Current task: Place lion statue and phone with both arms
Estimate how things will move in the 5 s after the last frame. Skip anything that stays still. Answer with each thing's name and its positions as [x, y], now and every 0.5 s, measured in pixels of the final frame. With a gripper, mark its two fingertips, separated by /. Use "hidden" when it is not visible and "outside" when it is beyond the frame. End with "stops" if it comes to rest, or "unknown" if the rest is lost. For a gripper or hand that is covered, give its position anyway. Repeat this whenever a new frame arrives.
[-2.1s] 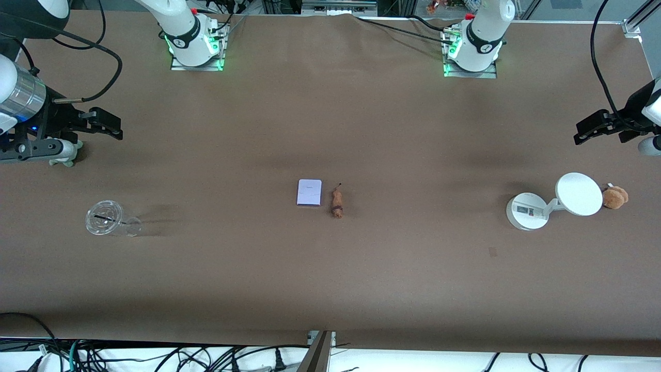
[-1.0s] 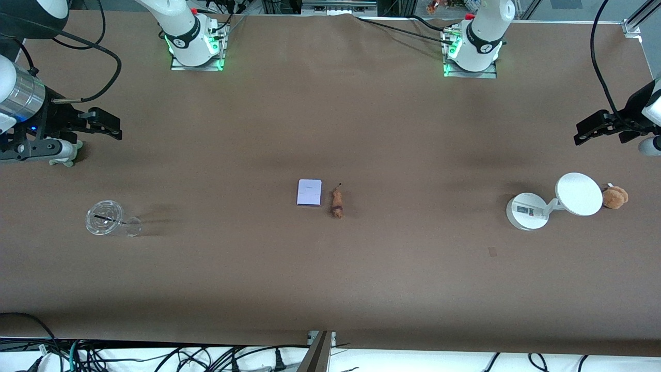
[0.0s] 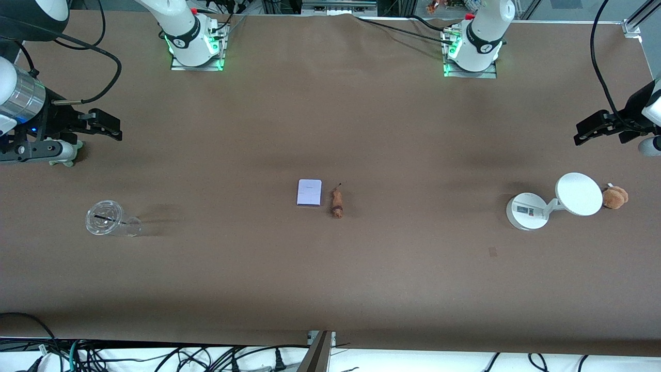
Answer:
robot's left gripper: [577, 141]/[620, 139] [577, 141]/[619, 139] [577, 141]/[619, 139] [577, 141]/[619, 139] [577, 141]/[619, 139] [553, 139]/[595, 140] [548, 135]/[591, 137] [533, 147]/[573, 150] [518, 164]/[554, 167] [487, 170]/[521, 170] [392, 191]/[421, 185]
robot's right gripper: [78, 140]/[119, 137] [78, 141]/[119, 137] [78, 141]/[118, 137] [77, 141]/[117, 137] [77, 141]/[118, 138] [82, 145]/[122, 142] [89, 150]/[128, 147] [90, 151]/[130, 148] [92, 152]/[131, 149] [103, 168]/[140, 166] [107, 175]/[144, 173]

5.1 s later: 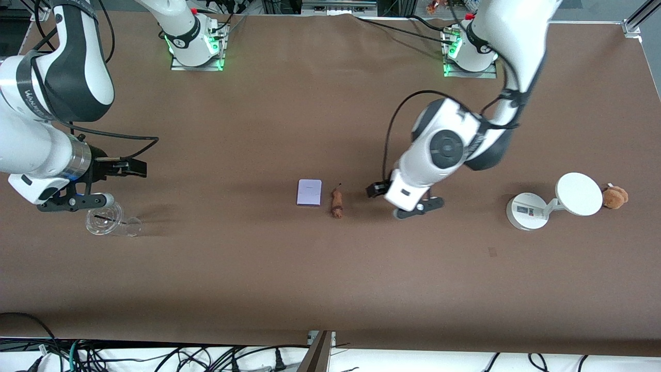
robot's left gripper: [373, 194]/[401, 186] [334, 193]/[361, 184] [319, 198]/[346, 191] [320, 198]/[345, 195] [326, 198]/[342, 197] [328, 198]/[340, 198] [330, 198]/[338, 198] [339, 210]/[348, 210] [379, 225]/[389, 225] [425, 218]/[435, 218] [467, 207]/[478, 206]
robot's right gripper: [107, 176]/[143, 174] [106, 177]/[142, 175] [105, 177]/[141, 175] [108, 179]/[143, 177] [126, 190]/[160, 187] [165, 203]/[197, 199] [185, 204]/[216, 201] [199, 205]/[229, 202] [217, 203]/[247, 199] [259, 194]/[288, 195] [291, 189]/[318, 190]

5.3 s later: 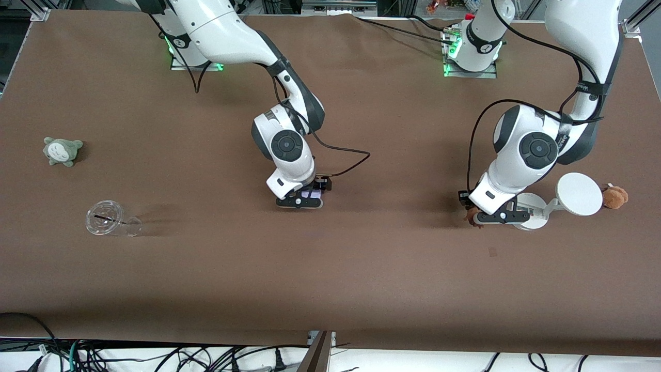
lavender folded phone: [309, 192] [309, 192] [309, 192] [282, 201] [250, 211] [218, 222] [196, 224] [176, 225] [170, 226] stops
brown lion statue: [472, 211] [478, 211] [484, 211] stops
robot's left gripper: [468, 206]/[477, 206] [479, 205]/[488, 205] [480, 206]/[489, 206] [483, 207]/[492, 207] [479, 208]/[499, 208] [487, 209]/[516, 209] [518, 184]/[554, 183] [557, 140]/[599, 137] [563, 125]/[608, 124] [566, 116]/[611, 118] [566, 113]/[611, 115]
robot's right gripper: [295, 189]/[322, 190] [296, 189]/[322, 190] [296, 188]/[322, 189] [299, 189]/[322, 190] [284, 201]/[307, 202] [211, 216]/[236, 216] [169, 215]/[194, 216] [160, 217]/[184, 218] [158, 223]/[182, 222] [156, 225]/[180, 224] [155, 229]/[183, 227]

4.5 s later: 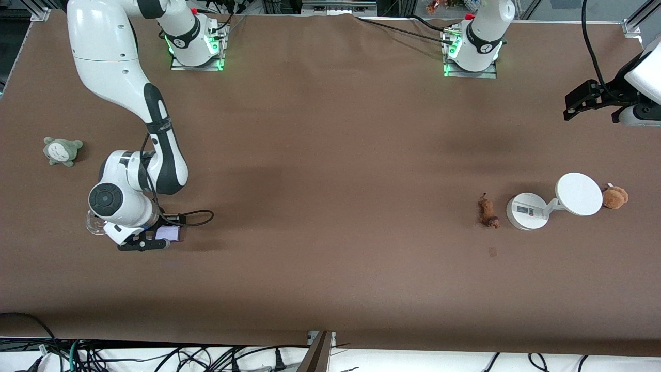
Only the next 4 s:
robot's left gripper: [567, 116]/[612, 118] [566, 113]/[611, 115] [587, 114]/[632, 114] [578, 122]/[623, 120] [567, 124]/[611, 124] stops
robot's right gripper: [156, 225]/[179, 224] [155, 228]/[183, 226] [161, 229]/[192, 225] [128, 196]/[163, 192] [87, 160]/[125, 156] [44, 127]/[87, 123] [55, 125]/[98, 120] [58, 128]/[101, 122] unknown

